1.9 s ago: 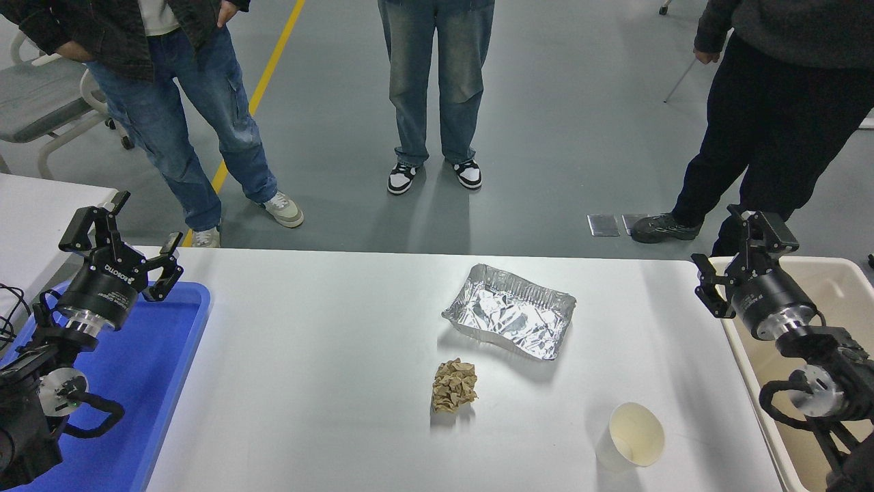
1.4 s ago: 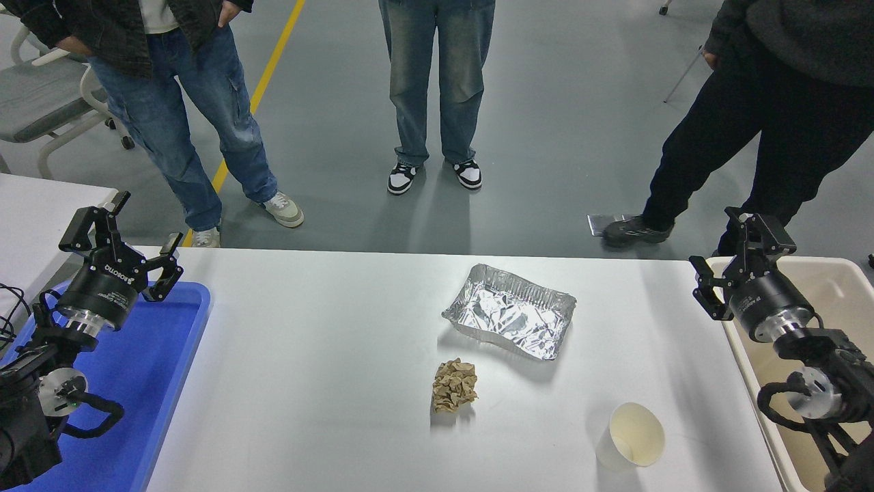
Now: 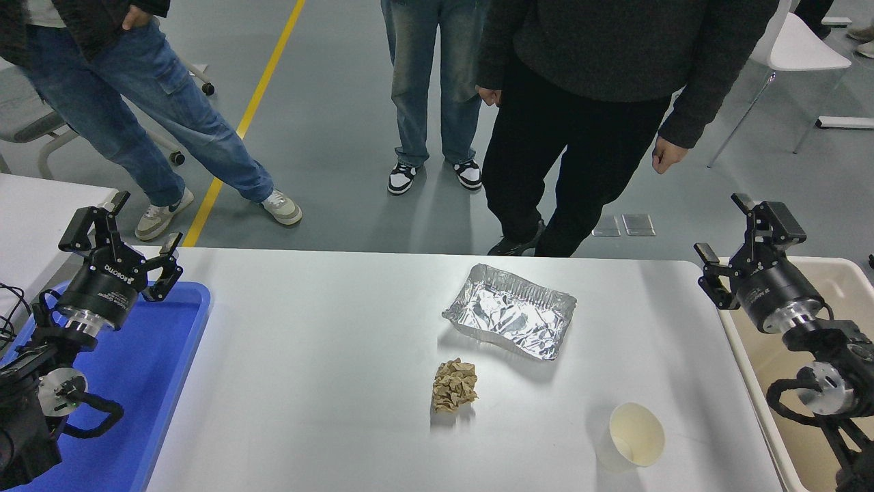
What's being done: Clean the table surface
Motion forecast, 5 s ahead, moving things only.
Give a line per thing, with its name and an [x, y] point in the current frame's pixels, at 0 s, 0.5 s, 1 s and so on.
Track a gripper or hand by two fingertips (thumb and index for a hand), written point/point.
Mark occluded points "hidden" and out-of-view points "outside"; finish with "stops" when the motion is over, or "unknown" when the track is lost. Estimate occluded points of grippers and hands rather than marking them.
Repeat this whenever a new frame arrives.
left hand of person in dark sweater: [497, 102]/[490, 105] [467, 130]/[458, 135] [438, 152]/[429, 157] [437, 156]/[428, 161] [439, 158]/[431, 163] stops
right hand of person in dark sweater: [654, 164]/[661, 174] [646, 163]/[654, 172] [598, 152]/[606, 158] stops
right hand of person in dark jacket: [130, 15]/[124, 29] [40, 15]/[32, 29] outside outside outside outside outside outside outside [10, 37]/[6, 49] outside
robot's right gripper: [739, 192]/[702, 237] [755, 189]/[722, 236] [765, 199]/[751, 247] [768, 233]/[778, 279] [766, 257]/[778, 305] [734, 316]/[762, 351] [672, 390]/[712, 408] [627, 425]/[669, 436] [616, 428]/[658, 437] [621, 433]/[650, 436] [641, 446]/[641, 446]

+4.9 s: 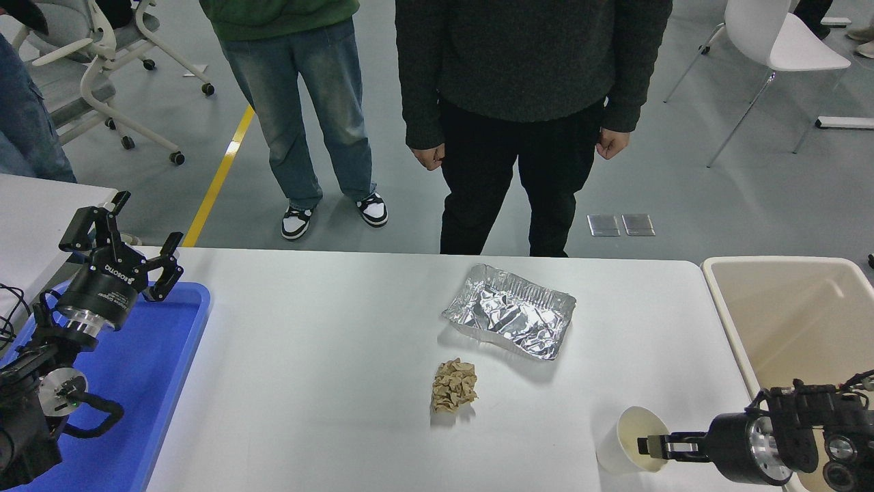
white paper cup: [632, 441] [650, 439] [680, 404] [742, 321] [789, 272] [808, 247] [820, 240] [835, 237] [845, 269] [849, 288] [845, 302]
left hand of person in dark jacket: outside [12, 129]/[2, 138] [52, 147]/[16, 178] [47, 156]/[13, 180] stops
robot's right gripper: [639, 446]/[639, 446] [655, 442]/[655, 442] [684, 408]/[684, 408] [747, 319]/[747, 319] [802, 261]/[802, 261] [815, 251]/[815, 251] [824, 241]/[824, 241] [845, 241]/[845, 241] [861, 280]/[861, 280] [865, 300]/[865, 300] [857, 311]/[857, 311]

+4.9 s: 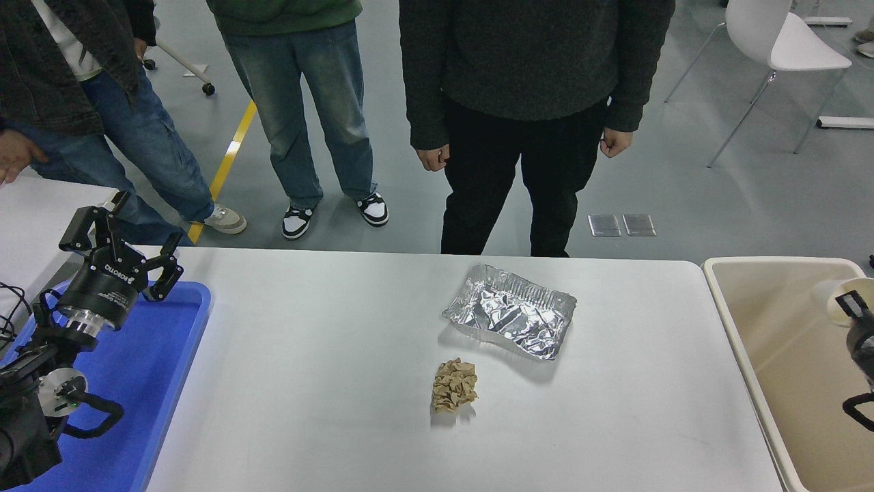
robot's right gripper: [858, 308]/[858, 308] [846, 294]/outside [854, 292]/outside [851, 287]/outside [835, 261]/[861, 309] [780, 211]/[790, 261] [721, 197]/[713, 249] [698, 186]/[679, 237] [702, 183]/[677, 232] [706, 188]/[679, 236] [693, 200]/[670, 248]

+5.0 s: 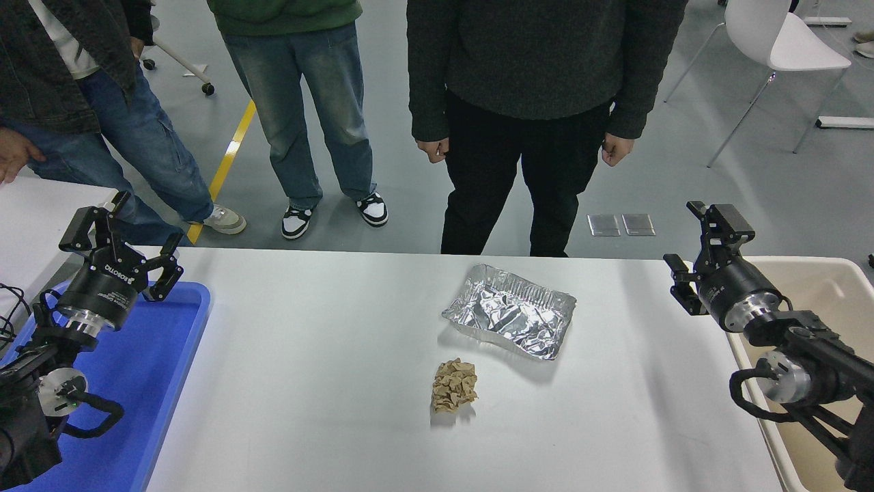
aluminum foil tray: [509, 313] [509, 313] [509, 313] [509, 313] [509, 313] [509, 313] [509, 313] [508, 331] [510, 328] [529, 301] [590, 256]
crumpled brown paper ball: [455, 385] [455, 385] [455, 385] [455, 385] [455, 385] [455, 385] [455, 385] [453, 392] [461, 420] [466, 419] [471, 415]
robot's right gripper: [693, 200]/[670, 248] [690, 202]/[669, 250] [622, 229]/[634, 266] [562, 271]/[598, 289] [541, 312]/[586, 319] [519, 327]/[565, 330] [535, 330]/[560, 331] [553, 337]/[553, 337] [555, 334]/[555, 334] [579, 301]/[579, 301] [647, 265]/[647, 265]

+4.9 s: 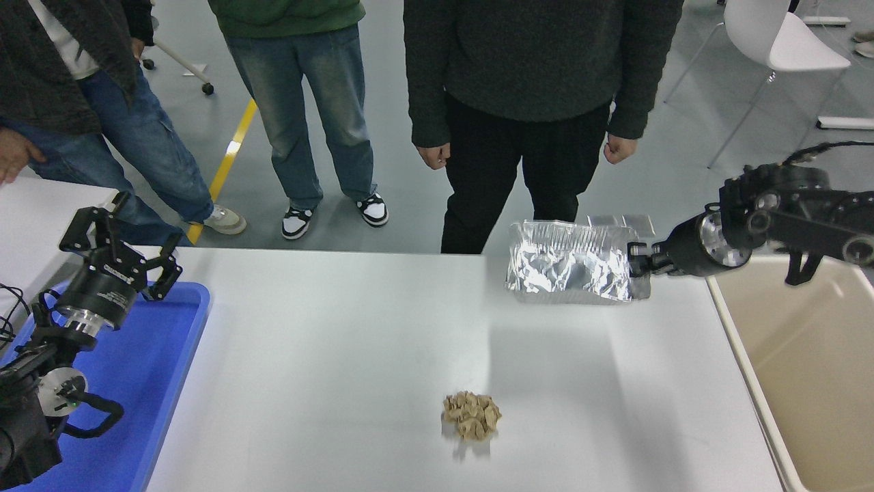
aluminum foil tray: [576, 261] [644, 234] [686, 218] [697, 217] [733, 214] [772, 224] [807, 242] [839, 262] [863, 280] [864, 284] hidden
robot's right gripper: [630, 272]/[630, 272] [713, 241]/[713, 241] [742, 229]/[742, 229] [750, 231]/[750, 231] [795, 231]/[795, 231] [820, 255]/[820, 255] [852, 281]/[852, 281] outside outside outside outside

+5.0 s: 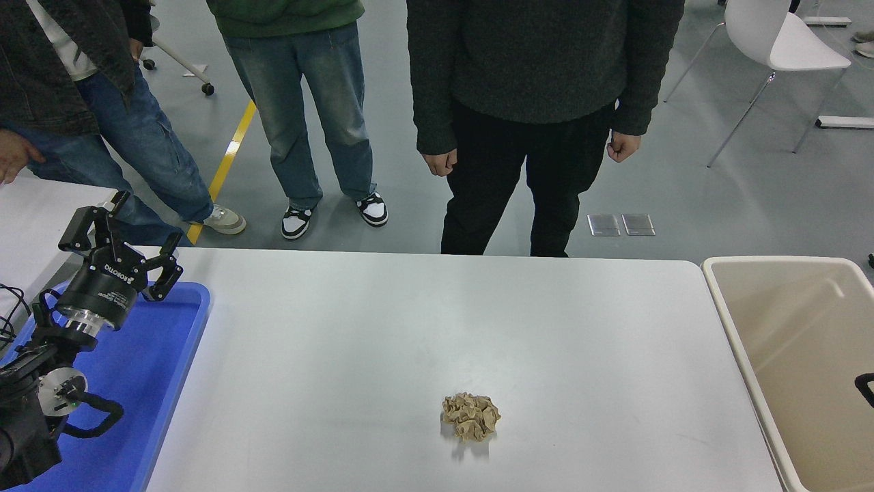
robot's right gripper: outside [873, 307]/outside [828, 282]/[841, 336] [748, 232]/[746, 285] [680, 208]/[671, 258] [643, 203]/[632, 251] [623, 211]/[612, 257] [632, 209]/[618, 255] [654, 195]/[635, 240] [670, 184]/[648, 229] [671, 189]/[654, 234]

